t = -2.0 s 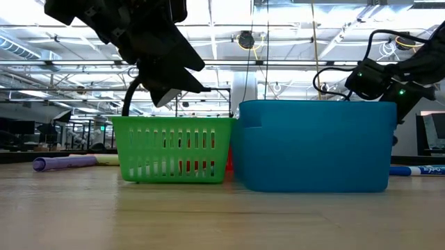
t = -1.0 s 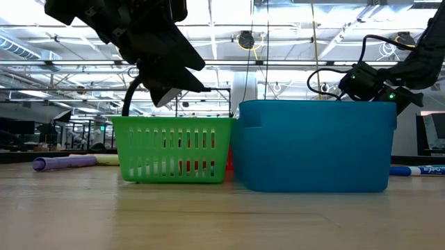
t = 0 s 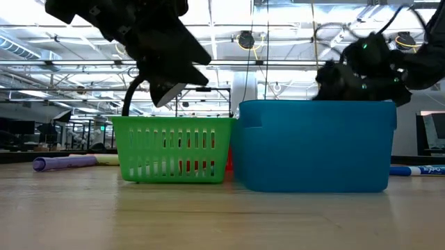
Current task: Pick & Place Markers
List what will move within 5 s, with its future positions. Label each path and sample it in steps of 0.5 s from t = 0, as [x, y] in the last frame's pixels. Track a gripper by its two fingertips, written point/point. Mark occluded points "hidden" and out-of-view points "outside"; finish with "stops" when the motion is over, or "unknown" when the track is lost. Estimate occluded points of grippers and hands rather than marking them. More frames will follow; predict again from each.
black-capped marker: hidden [288, 35] [297, 0] [290, 0] [284, 0] [280, 0] [277, 0] [236, 32] [183, 79] hidden hidden
robot's left gripper: [207, 80]/[208, 63] [237, 37]/[244, 21] [255, 19]/outside [280, 6]/outside [280, 2]/outside outside outside [231, 39]/[231, 38] [181, 128]/[182, 127] [177, 138]/[178, 129] [202, 55]/[200, 37]
robot's right gripper: [288, 118]/[288, 119] [277, 39]/[276, 41] outside outside outside outside outside/[251, 3] [289, 16]/[279, 31] [300, 17]/[293, 30] [301, 19]/[294, 32] [305, 24]/[297, 37]

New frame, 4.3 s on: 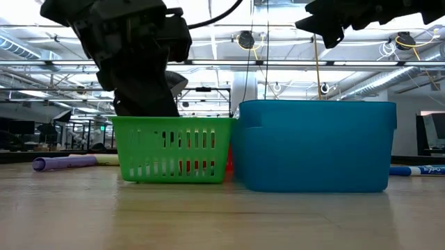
robot's left gripper: [177, 137]/[180, 130] [188, 119]/[188, 108] outside [139, 18]/[133, 1] [145, 71]/[147, 63] [142, 37]/[126, 21] [136, 39]/[123, 27] [109, 33]/[93, 23] [103, 45]/[88, 35] stops
robot's right gripper: [301, 19]/[293, 32] [302, 23]/[295, 35] [320, 6]/[309, 21] outside/[313, 12] outside/[313, 13] outside/[315, 12] outside/[329, 16] outside [385, 47]/[364, 62] outside outside

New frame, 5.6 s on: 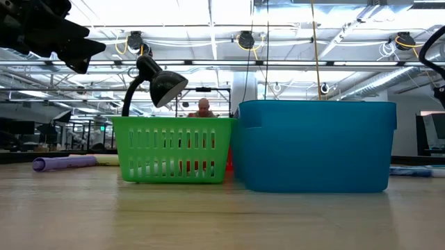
lime green marker: hidden hidden hidden [435, 39] [382, 45] [311, 39] [291, 57] [282, 94] hidden hidden hidden
robot's right gripper: outside outside outside outside [364, 45]/[362, 48] [294, 43]/[293, 44] [274, 53]/[273, 55] [271, 105]/[271, 108] [278, 102]/[278, 108] [334, 55]/[323, 69] [373, 139]/[362, 140]

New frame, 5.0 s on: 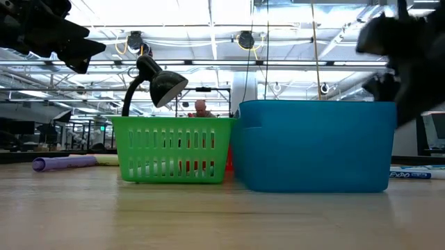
dark blue Expo marker: [406, 174] [406, 174] [406, 174] [412, 156] [418, 138] [407, 111] [327, 47] [291, 49] [287, 76] hidden hidden
robot's right gripper: [373, 139]/[362, 140] [380, 195]/[366, 188] [412, 219]/[400, 212] [411, 218]/[409, 217] [413, 213]/[412, 212] [375, 106]/[374, 107] [305, 17]/[304, 20] [267, 74]/[268, 75] [274, 95]/[276, 96] [270, 94]/[274, 100] [303, 29]/[295, 54]

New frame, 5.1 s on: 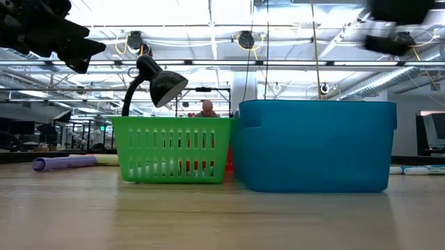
white-barrelled marker: [431, 170] [431, 170] [431, 170] [431, 170] [420, 172] [402, 176] [385, 180] stops
lime green marker: [423, 169] [423, 169] [423, 169] [423, 169] [423, 169] [424, 169] [425, 169] [409, 167] [396, 165] stops
turquoise marker: [435, 167] [435, 167] [435, 167] [435, 167] [428, 167] [417, 167] [407, 167] [387, 165] hidden hidden hidden
robot's right gripper: outside/[374, 35] outside outside outside outside outside outside [379, 129]/[379, 129] [340, 125]/[349, 122] [342, 143]/[344, 141] [355, 173]/[356, 168]

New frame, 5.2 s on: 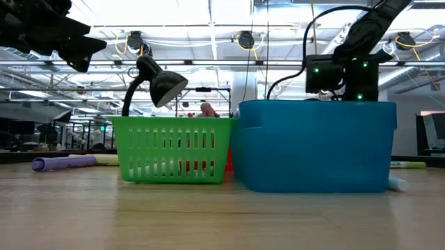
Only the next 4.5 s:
white-barrelled marker: [384, 181] [384, 181] [384, 181] [393, 181] [394, 181] [392, 181] [391, 181] [391, 181] hidden hidden
lime green marker: [394, 165] [406, 169] hidden hidden hidden [256, 135] stops
turquoise marker: hidden [386, 165] hidden [301, 18] [286, 64] [267, 122] [263, 133] stops
robot's right gripper: [366, 182]/[367, 177] [366, 181]/[366, 180] [312, 147]/[313, 147] [280, 45]/[279, 46] [264, 68]/[264, 69] [267, 59]/[269, 70] outside outside [377, 219]/[377, 219] [375, 213]/[375, 213]

